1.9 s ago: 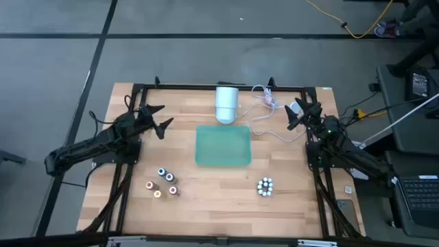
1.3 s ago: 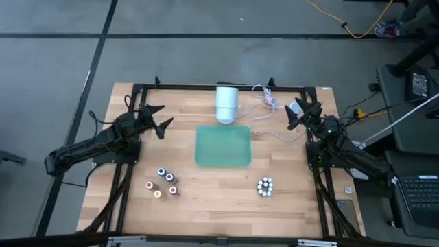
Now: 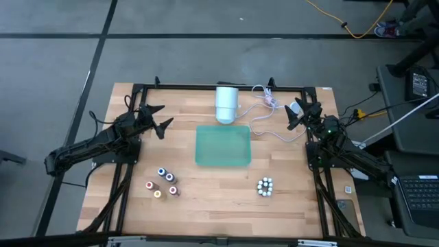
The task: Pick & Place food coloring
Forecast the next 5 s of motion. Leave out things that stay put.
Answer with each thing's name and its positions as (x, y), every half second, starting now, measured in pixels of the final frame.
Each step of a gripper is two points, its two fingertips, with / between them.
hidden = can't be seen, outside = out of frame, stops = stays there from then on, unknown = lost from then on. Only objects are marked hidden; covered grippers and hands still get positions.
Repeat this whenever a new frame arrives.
robot's right gripper: (285, 105)/(295, 98) (285, 105)/(295, 98) (285, 105)/(295, 98) (285, 105)/(295, 98) (286, 105)/(296, 98) (288, 102)/(298, 95) (299, 78)/(313, 72) (300, 69)/(314, 69) (292, 86)/(308, 86) (275, 111)/(289, 106) (262, 143)/(271, 135)

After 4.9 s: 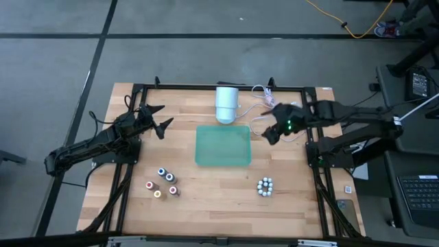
robot's right gripper: (262, 136)/(272, 128) (266, 163)/(272, 151) (273, 184)/(274, 168) (272, 202)/(268, 185) (270, 205)/(262, 190) (270, 201)/(265, 191) (271, 198)/(268, 191) (270, 198)/(266, 191) (270, 196)/(266, 190) (269, 194)/(267, 192) (271, 192)/(270, 189)

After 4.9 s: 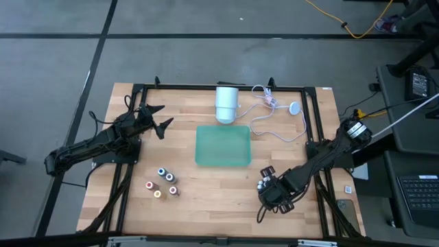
robot's right gripper: (271, 192)/(269, 190) (268, 186)/(267, 183) (257, 160)/(256, 157) (246, 138)/(247, 136) (238, 137)/(240, 135) (239, 136)/(240, 135) (239, 136)/(241, 134) (239, 134)/(242, 132) (237, 140)/(243, 132) (254, 162)/(252, 151) (272, 184)/(268, 173)

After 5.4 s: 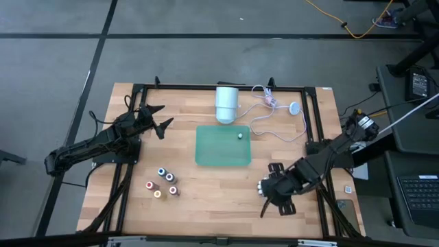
robot's right gripper: (274, 200)/(271, 188) (269, 206)/(269, 194) (266, 203)/(266, 196) (266, 199)/(266, 193) (265, 196)/(265, 189) (263, 196)/(264, 189) (262, 197)/(263, 191) (264, 197)/(265, 191) (264, 196)/(265, 191) (265, 196)/(266, 193) (262, 192)/(262, 188)

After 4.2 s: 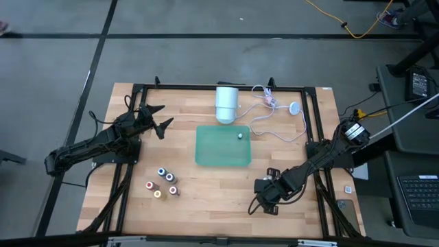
robot's right gripper: (264, 196)/(265, 192) (266, 199)/(266, 196) (258, 182)/(258, 179) (244, 155)/(246, 152) (238, 144)/(241, 142) (240, 141)/(242, 139) (239, 139)/(242, 136) (239, 140)/(243, 136) (238, 147)/(241, 142) (247, 172)/(245, 165) (258, 192)/(248, 182)

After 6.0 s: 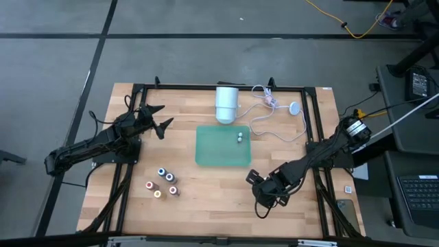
robot's right gripper: (263, 195)/(256, 189) (264, 194)/(257, 189) (263, 194)/(259, 191) (259, 196)/(256, 193) (249, 194)/(247, 190) (236, 163)/(238, 161) (234, 146)/(236, 145) (240, 144)/(243, 143) (240, 143)/(242, 142) (238, 144)/(242, 142) (234, 146)/(243, 142)

